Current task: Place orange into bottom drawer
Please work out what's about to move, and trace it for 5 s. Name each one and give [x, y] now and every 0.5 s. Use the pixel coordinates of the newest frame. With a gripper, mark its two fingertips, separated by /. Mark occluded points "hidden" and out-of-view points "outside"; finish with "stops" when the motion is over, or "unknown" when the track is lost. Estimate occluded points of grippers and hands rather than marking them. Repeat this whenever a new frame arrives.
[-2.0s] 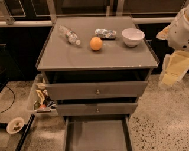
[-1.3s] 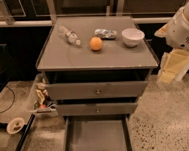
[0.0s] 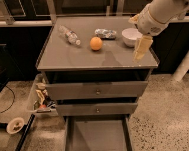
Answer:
robot gripper: [129, 21]/[136, 61] [128, 20]/[133, 59] [126, 17]/[127, 54] [120, 19]/[121, 51] [115, 24]/[116, 52] [110, 29]/[111, 55] [105, 29]/[105, 55] [101, 31]/[102, 56] [96, 32]/[98, 56] [94, 34]/[96, 56] [92, 40]/[93, 52]

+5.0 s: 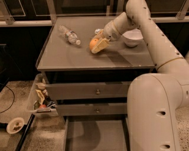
orange: [95, 45] [96, 45] [96, 45] [96, 45] [97, 45] [102, 44] [102, 48] [119, 68] [137, 89] [134, 93] [126, 107]
robot gripper: [92, 40]/[93, 52] [92, 39]/[92, 51] [92, 39]/[92, 51] [93, 39]/[93, 51] [93, 39]/[94, 52] [98, 37]/[99, 53] [98, 39]/[98, 57] [115, 59]/[114, 77] [133, 80]/[132, 97] [130, 85]/[129, 101] [122, 100]/[122, 114]

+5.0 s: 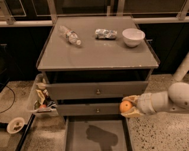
orange: [126, 107] [121, 117] [118, 124] [118, 125] [115, 125] [112, 126] [108, 128] [106, 130] [105, 132] [103, 134] [103, 134]
robot gripper: [122, 100]/[122, 114] [118, 110]/[117, 124] [115, 118]/[115, 130] [115, 119]/[114, 131] [113, 119]/[112, 131] [109, 120]/[109, 131] [106, 123]/[106, 134] [104, 125]/[104, 136] [102, 127]/[103, 138] [101, 128]/[101, 139] [101, 129]/[100, 140]

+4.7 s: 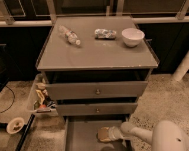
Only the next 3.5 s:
robot gripper: [101, 129]/[100, 140] [101, 129]/[100, 141] [101, 130]/[100, 141] [100, 131]/[100, 143] [103, 128]/[102, 146] [107, 125]/[106, 150] [114, 125]/[114, 150] [123, 124]/[124, 150]

